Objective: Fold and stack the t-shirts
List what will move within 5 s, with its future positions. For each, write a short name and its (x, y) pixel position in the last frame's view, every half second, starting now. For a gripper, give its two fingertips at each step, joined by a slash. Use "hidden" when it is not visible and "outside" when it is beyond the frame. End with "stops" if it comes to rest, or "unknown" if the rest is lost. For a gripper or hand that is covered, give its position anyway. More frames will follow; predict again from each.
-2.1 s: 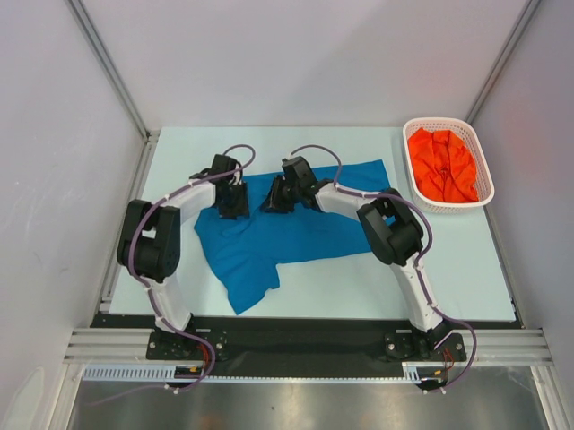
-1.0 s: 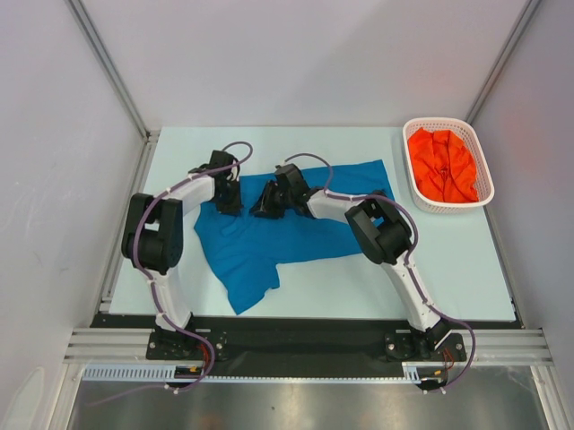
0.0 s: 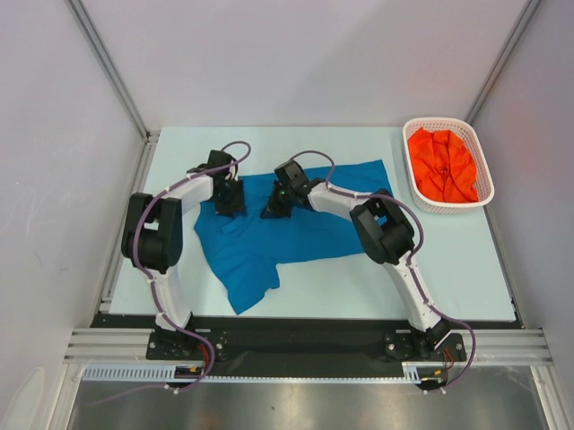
robot's left gripper: (233, 215)/(244, 214) (229, 211)/(242, 209) (219, 226)/(236, 223) (221, 237)/(235, 231) (226, 234)/(235, 230) (228, 234)/(237, 230) (231, 230)/(232, 229) (232, 233)/(233, 233) (217, 215)/(226, 211) (230, 206)/(231, 205) (220, 200)/(221, 200)
robot's right gripper: (263, 216)/(263, 216) (270, 223)/(270, 223) (275, 220)/(281, 221) (282, 216)/(288, 217) (299, 211)/(305, 212) (301, 211)/(306, 213) (303, 214)/(309, 216) (303, 213)/(309, 215) (323, 182)/(330, 184) (372, 184)/(376, 185) (382, 188)/(382, 188)

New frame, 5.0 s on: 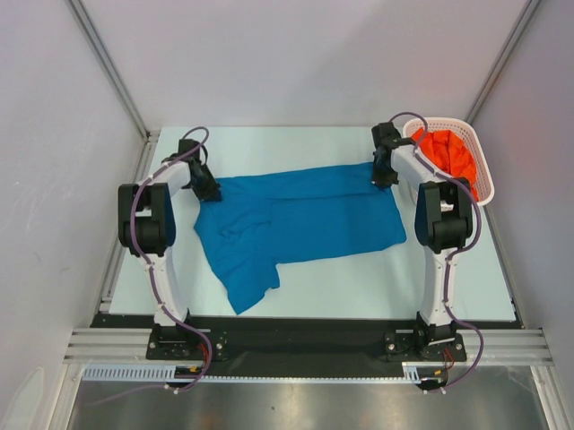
robot's left gripper: (219, 200)/(220, 199) (215, 198)/(216, 197) (215, 198)/(216, 197) (210, 202)/(214, 200) (226, 231)/(236, 228) (235, 280)/(246, 275) (231, 314)/(246, 309) (228, 313)/(240, 309) (234, 308)/(245, 305) (239, 300)/(239, 300) (246, 278)/(246, 278)
robot's right gripper: (382, 188)/(382, 188) (385, 192)/(385, 192) (395, 187)/(395, 187) (384, 171)/(384, 171) (379, 204)/(384, 205) (389, 241)/(413, 250) (387, 237)/(409, 248) (388, 235)/(411, 246) (388, 238)/(410, 248) (386, 243)/(409, 254) (386, 243)/(400, 252)

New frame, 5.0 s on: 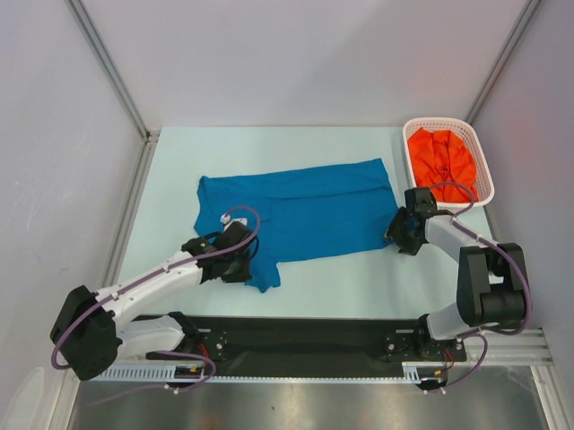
blue t-shirt: (291, 220) (290, 219) (290, 219) (290, 219) (289, 219) (289, 219) (288, 210) (289, 205) (289, 201) stops
robot's left gripper: (246, 277)/(246, 277) (248, 272)/(248, 272) (251, 272)/(251, 272) (249, 270)/(249, 270) (244, 269)/(244, 269) (243, 267)/(243, 267) (240, 230)/(240, 230) (227, 212)/(227, 212) (225, 201)/(225, 201) (225, 191)/(225, 191) (225, 186)/(225, 186)
robot's right gripper: (386, 241)/(400, 250) (356, 192)/(373, 196) (375, 204)/(390, 209) (367, 210)/(379, 211) (374, 216)/(380, 216) (386, 209)/(386, 209) (401, 200)/(401, 200) (393, 192)/(393, 192) (397, 191)/(397, 191) (394, 189)/(394, 189) (392, 190)/(392, 190)

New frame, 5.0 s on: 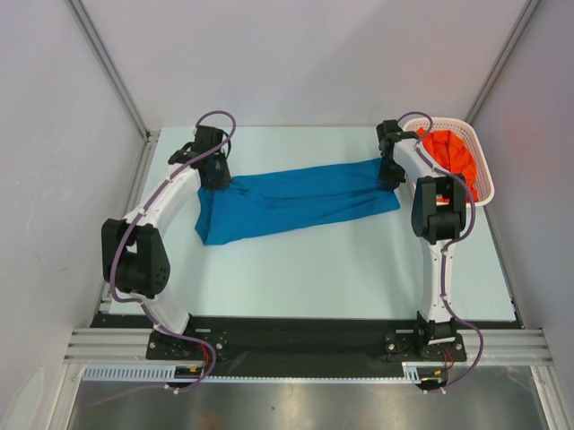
robot's left gripper: (225, 186)/(225, 186) (227, 180)/(227, 180) (224, 175)/(224, 175) (226, 175)/(226, 175) (227, 170)/(227, 170) (233, 169)/(233, 169) (237, 169)/(237, 169) (211, 170)/(228, 166) (207, 226)/(221, 219) (202, 236)/(209, 230) (203, 239)/(213, 230)
robot's right gripper: (392, 190)/(392, 190) (394, 190)/(394, 190) (394, 185)/(394, 185) (388, 185)/(398, 186) (380, 182)/(398, 184) (364, 180)/(382, 182) (357, 181)/(375, 183) (353, 182)/(371, 183) (343, 186)/(361, 187) (345, 190)/(363, 191) (346, 192)/(364, 192)

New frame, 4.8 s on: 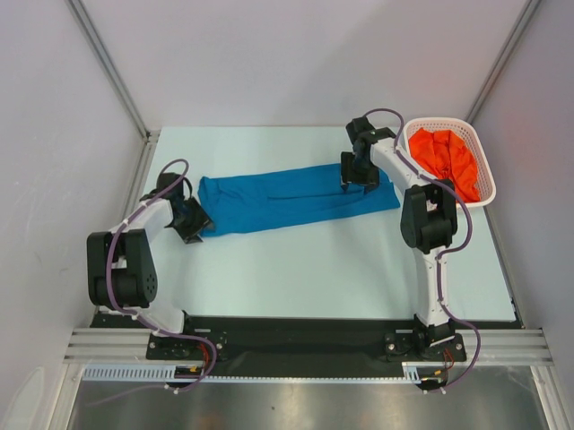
blue t-shirt: (292, 198) (288, 200) (279, 203) (274, 205) stops
robot's left gripper: (201, 239)/(213, 230) (206, 237)/(206, 236) (186, 241)/(186, 241) (182, 223)/(191, 216) (209, 185)/(220, 178) (195, 174)/(209, 167) (195, 184)/(206, 178) (197, 186)/(208, 181) (198, 188)/(208, 183) (197, 191)/(208, 185) (197, 193)/(208, 187)
robot's right gripper: (346, 192)/(364, 193) (349, 191)/(367, 192) (351, 194)/(369, 195) (353, 194)/(367, 195) (351, 191)/(370, 192) (261, 162)/(278, 163) (242, 188)/(252, 190) (241, 193)/(248, 194) (242, 190)/(244, 190) (244, 189)/(244, 189) (248, 185)/(248, 185)

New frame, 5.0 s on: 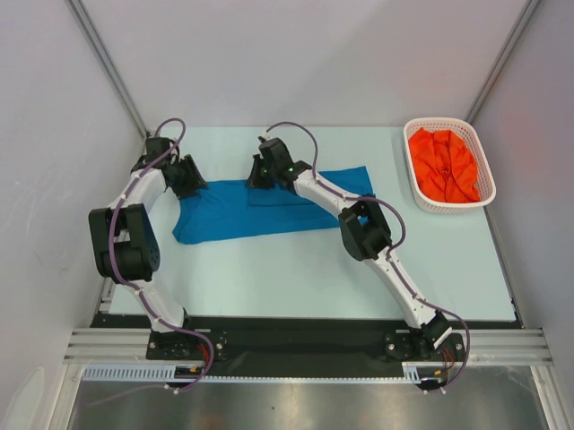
robot's left gripper: (197, 193)/(208, 187) (199, 192)/(209, 186) (200, 201)/(210, 195) (215, 212)/(233, 199) (221, 209)/(237, 189) (217, 216)/(228, 203) (219, 209)/(221, 207) (217, 217)/(227, 207) (212, 216)/(230, 197) (215, 219)/(233, 201) (215, 218)/(234, 200)
robot's right gripper: (248, 185)/(248, 185) (251, 189)/(259, 190) (268, 177)/(282, 179) (332, 188)/(358, 183) (316, 207)/(335, 189) (304, 205)/(319, 189) (299, 199)/(314, 186) (302, 207)/(316, 191) (303, 215)/(318, 196) (304, 219)/(318, 201) (301, 216)/(315, 195)

